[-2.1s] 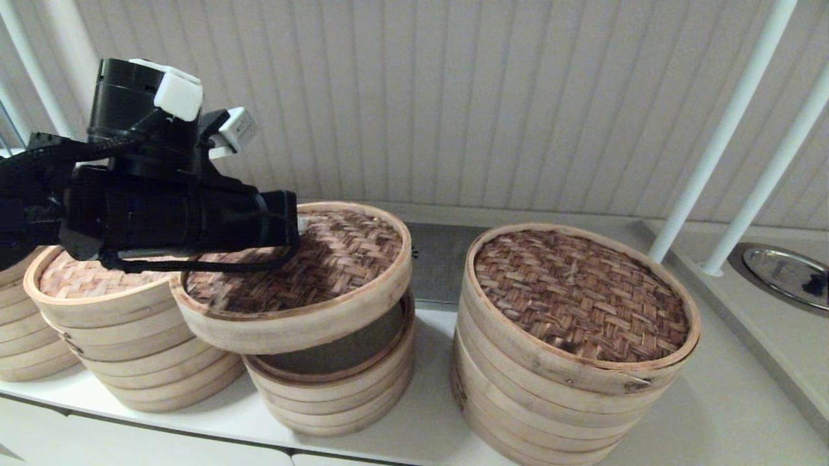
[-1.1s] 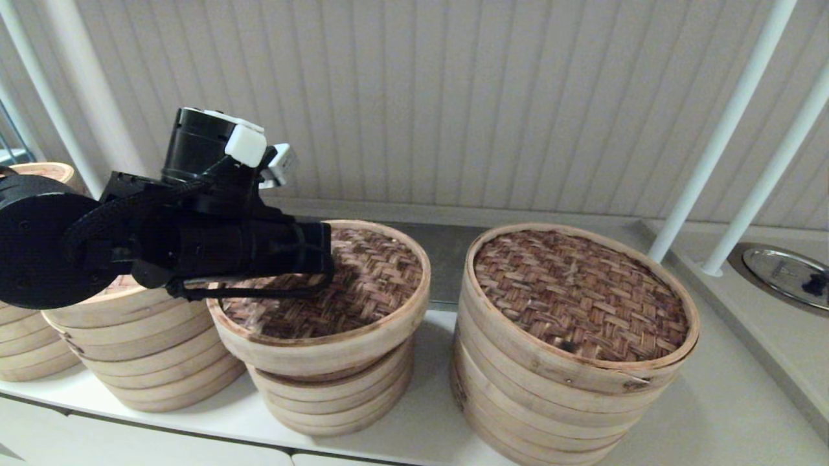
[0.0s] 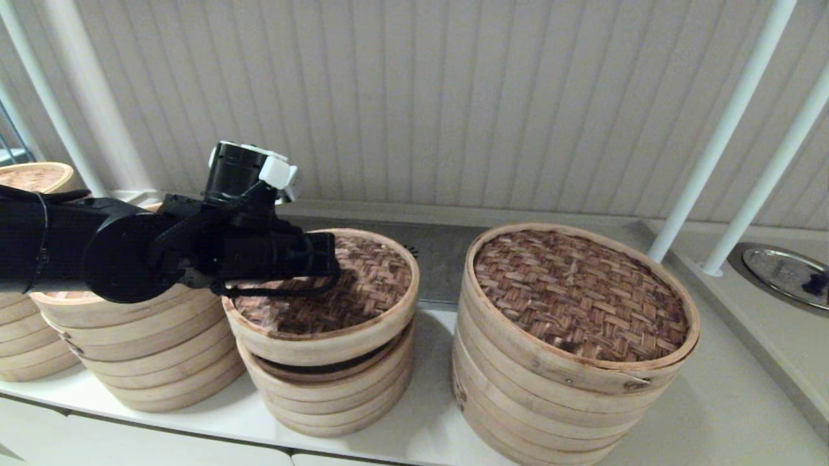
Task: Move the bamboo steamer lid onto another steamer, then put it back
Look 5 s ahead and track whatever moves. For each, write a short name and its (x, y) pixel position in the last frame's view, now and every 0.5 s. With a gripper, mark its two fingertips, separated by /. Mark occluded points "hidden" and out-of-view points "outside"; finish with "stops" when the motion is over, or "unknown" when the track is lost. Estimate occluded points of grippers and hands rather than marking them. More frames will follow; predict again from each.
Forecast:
robot's left gripper: (324, 253)/(326, 253) (324, 254)/(326, 254) (326, 258)/(327, 258) (328, 255)/(330, 255) (325, 267)/(327, 267) stops

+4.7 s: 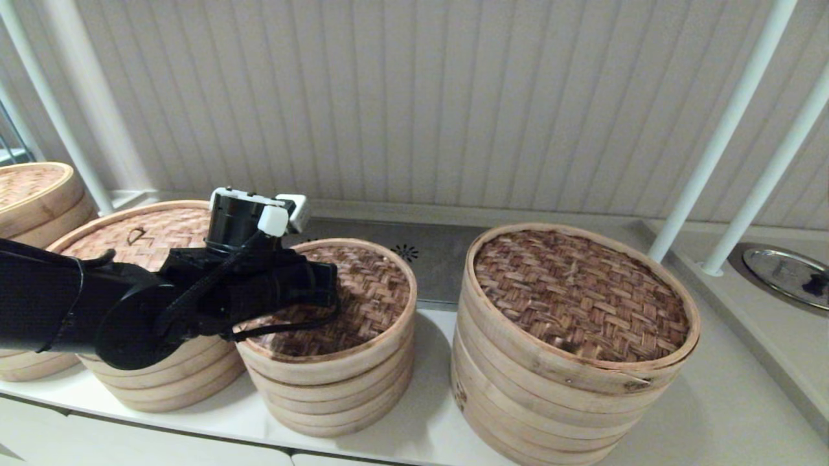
robot's left gripper: (328, 270)/(329, 270) (331, 270)/(333, 270) (331, 270)/(333, 270) (317, 266)/(344, 269) (297, 245)/(348, 251) (239, 203)/(274, 207) (111, 222)/(112, 222) outside outside outside outside

